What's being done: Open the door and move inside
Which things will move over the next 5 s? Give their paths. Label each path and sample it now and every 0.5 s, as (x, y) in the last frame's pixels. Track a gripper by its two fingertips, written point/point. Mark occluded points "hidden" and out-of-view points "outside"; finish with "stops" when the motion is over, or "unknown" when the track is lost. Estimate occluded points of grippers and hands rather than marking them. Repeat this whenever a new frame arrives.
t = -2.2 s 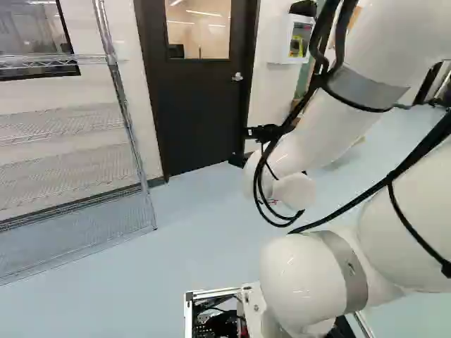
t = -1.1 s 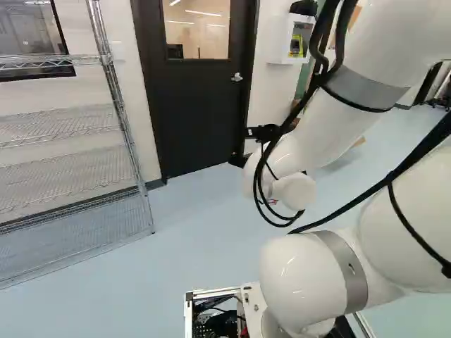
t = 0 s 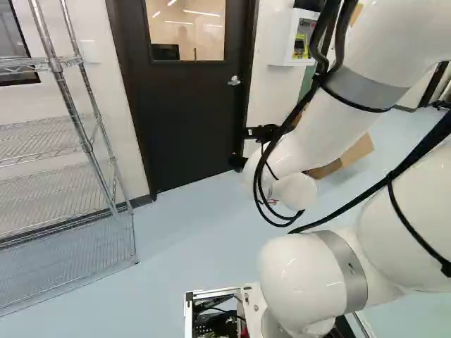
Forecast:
black door with window: (188, 89) (183, 92) (178, 95) (176, 98) (182, 101) (183, 104) (180, 109) (175, 114) stops
robot's right gripper: (233, 153)/(264, 152) (233, 153)/(264, 152) (233, 153)/(264, 152) (233, 153)/(264, 152) (233, 153)/(264, 152) (233, 153)/(264, 152) (233, 153)/(264, 152) (233, 153)/(264, 152) (233, 153)/(264, 151) (233, 142)/(263, 141) (232, 132)/(262, 131)

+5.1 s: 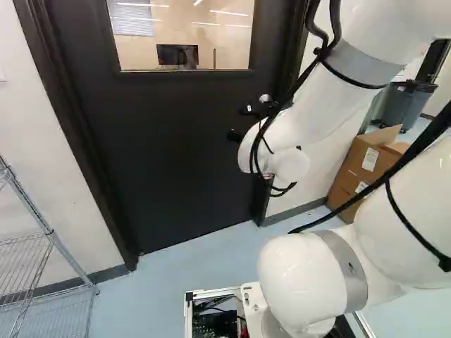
robot's right gripper: (232, 130)/(262, 129) (231, 118)/(260, 117) (229, 106)/(258, 106) (229, 98)/(257, 98) (230, 97)/(257, 97) (235, 101)/(261, 101) (235, 108)/(261, 109) (235, 115)/(260, 115) (235, 118)/(259, 118) (235, 117)/(259, 119) (236, 119)/(259, 125)

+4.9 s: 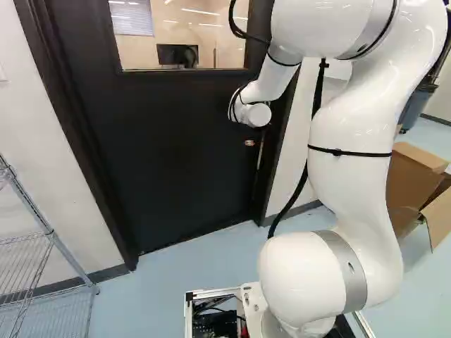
black door with window: (171, 113) (169, 112) (167, 111) (163, 110) (160, 109) (156, 108) (152, 107) stops
robot's right gripper: (236, 118)/(259, 124) (232, 118)/(254, 124) (225, 116)/(247, 122) (214, 116)/(236, 119) (201, 119)/(222, 118) (194, 117)/(215, 116) (193, 117)/(214, 116) (196, 120)/(218, 119) (200, 123)/(222, 122) (204, 124)/(227, 122) (208, 123)/(232, 121)

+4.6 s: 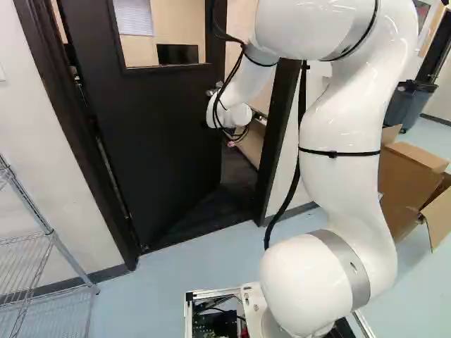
black door with window: (151, 106) (151, 106) (151, 106) (151, 106) (151, 106) (151, 106) (149, 107) (148, 107) (160, 107) (186, 106) (192, 108)
robot's right gripper: (205, 124)/(228, 122) (208, 123)/(233, 121) (213, 124)/(239, 121) (222, 127)/(248, 124) (232, 130)/(259, 127) (239, 131)/(267, 129) stops

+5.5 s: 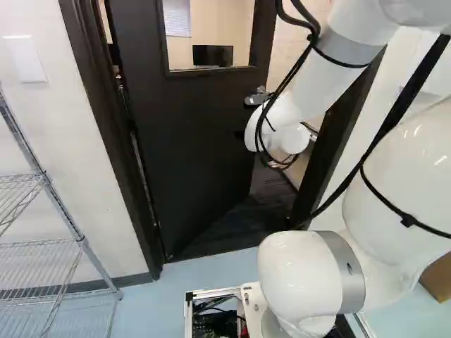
black door with window: (192, 111) (194, 115) (196, 120) (197, 124) (198, 126) (193, 126) (188, 124) (182, 123) (174, 120) (166, 118) (160, 117)
robot's right gripper: (239, 131)/(267, 129) (239, 131)/(267, 129) (239, 131)/(267, 129) (239, 131)/(267, 129) (239, 131)/(267, 129) (236, 130)/(264, 128) (226, 128)/(253, 126) (215, 127)/(241, 123) (204, 126)/(230, 121) (196, 123)/(221, 120) (188, 121)/(213, 119)

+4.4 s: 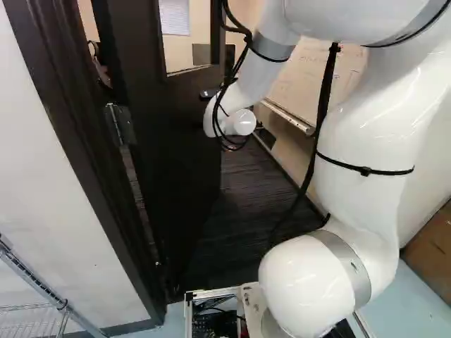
black door with window: (168, 118) (161, 117) (155, 116) (148, 115) (140, 114) (133, 113) (127, 113) (123, 113) stops
robot's right gripper: (198, 124)/(223, 120) (190, 122)/(215, 120) (180, 121)/(205, 118) (170, 120)/(196, 117) (160, 120)/(186, 117) (151, 121)/(176, 117) (145, 121)/(172, 117) (155, 120)/(181, 117) (166, 119)/(191, 116) (176, 119)/(201, 117) (186, 119)/(210, 117)

